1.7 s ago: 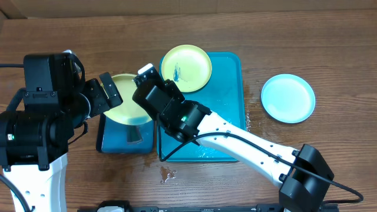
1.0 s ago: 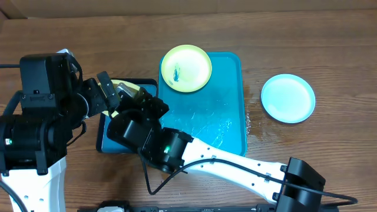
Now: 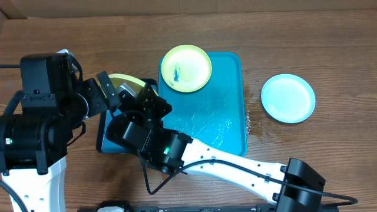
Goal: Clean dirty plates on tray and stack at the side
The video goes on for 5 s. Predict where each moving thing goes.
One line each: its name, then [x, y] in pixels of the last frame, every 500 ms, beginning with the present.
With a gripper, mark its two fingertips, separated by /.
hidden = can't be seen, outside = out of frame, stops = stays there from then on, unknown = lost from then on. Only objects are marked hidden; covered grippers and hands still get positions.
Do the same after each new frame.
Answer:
yellow plate: [125, 92] [173, 63] [256, 77] [294, 101] [291, 105] stops
yellow plate: [186, 68] [186, 68] [186, 68] [186, 68] [186, 68] [185, 73] [192, 90] [201, 105] stops
dark green sponge: hidden [134, 130] [134, 130] [134, 130] [134, 130] [134, 130] [134, 130] [134, 130] [133, 132] [133, 135] [133, 111]
robot's left gripper: [75, 102]/[111, 86] [75, 103]/[112, 86] [75, 103]/[112, 87] [76, 102]/[112, 86] [78, 101]/[114, 86] [79, 105]/[115, 90] [79, 106]/[115, 91] [100, 120]/[127, 109] [128, 132]/[137, 129] [132, 134]/[132, 134] [132, 110]/[132, 110]
robot's right gripper: [151, 86]/[151, 86] [193, 67]/[193, 67] [320, 86]/[320, 86] [298, 97]/[308, 107] [214, 50]/[230, 49] [209, 72]/[217, 71] [223, 89]/[223, 89] [220, 107]/[228, 109] [231, 99]/[240, 101] [235, 99]/[243, 101] [253, 93]/[261, 96]

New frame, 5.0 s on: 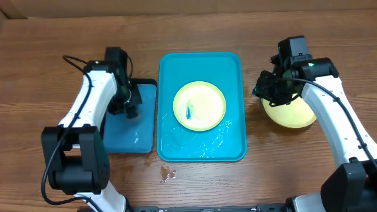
dark green sponge: [133, 111] [138, 101] [143, 90] [163, 87] [183, 100] [190, 111] [195, 104] [184, 111] [183, 108] [197, 110] [185, 112]
robot's left gripper: [132, 110]/[132, 110] [134, 127]/[134, 127] [130, 104]/[131, 104] [163, 79]/[163, 79] [187, 96]/[187, 96] [184, 112]/[184, 112] [197, 102]/[197, 102] [192, 121]/[193, 121] [171, 111]/[172, 111] [206, 106]/[207, 106] [179, 116]/[179, 116]
robot's right gripper: [253, 93]/[261, 96] [231, 112]/[239, 112] [227, 108]/[234, 108] [227, 107]/[233, 108] [227, 100]/[235, 100] [222, 105]/[224, 105] [221, 107]/[221, 107] [222, 108]/[222, 108] [218, 109]/[218, 109] [222, 108]/[223, 108] [222, 108]/[222, 108]

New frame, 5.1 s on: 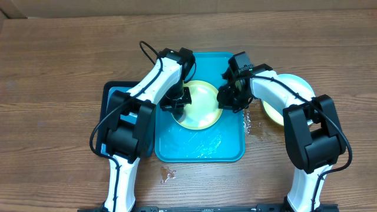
yellow plate: [197, 105] [195, 105] [198, 108] [174, 91] [127, 100] [119, 95] [117, 93] [116, 92] [146, 68] [196, 41] [242, 69]
dark green sponge: [178, 112] [143, 102] [131, 121] [134, 122] [134, 122] hidden hidden hidden hidden [134, 122] [134, 122]
robot's left gripper: [174, 113]/[174, 113] [137, 99]/[138, 99] [126, 120]/[129, 119] [93, 95]/[116, 82] [50, 98]/[87, 75] [33, 103]/[71, 78] [32, 102]/[70, 76] [32, 101]/[70, 75] [32, 102]/[70, 75] [40, 105]/[77, 80] [46, 105]/[83, 81]
robot's right gripper: [221, 108]/[221, 108] [220, 108]/[220, 108] [224, 112]/[224, 112] [199, 85]/[199, 85] [157, 89]/[157, 89] [149, 91]/[149, 91] [148, 88]/[148, 88] [148, 88]/[148, 87] [166, 80]/[166, 80] [249, 52]/[249, 52] [313, 111]/[319, 118]

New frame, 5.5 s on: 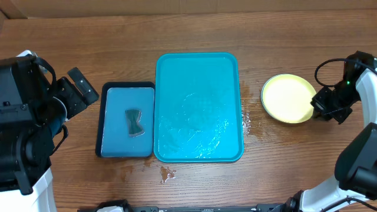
robot's left gripper: [49, 105]/[85, 81] [50, 105]/[86, 81] [85, 107]/[123, 103] [92, 105]/[128, 104] [93, 103]/[129, 100] [95, 102]/[130, 99] [95, 102]/[130, 99] [95, 102]/[130, 99] [95, 101]/[130, 99] [97, 70]/[140, 88] [123, 112]/[156, 128]
robot's right gripper: [312, 118]/[313, 118] [293, 122]/[293, 122] [265, 93]/[287, 92] [250, 112]/[277, 99] [259, 119]/[288, 102] [263, 125]/[294, 113] [262, 125]/[292, 116] stops

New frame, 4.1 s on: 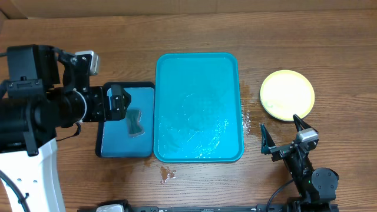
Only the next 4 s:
robot's left gripper: [93, 99]/[129, 97] [102, 77]/[143, 96] [123, 116]/[156, 131] [118, 122]/[149, 128] stops

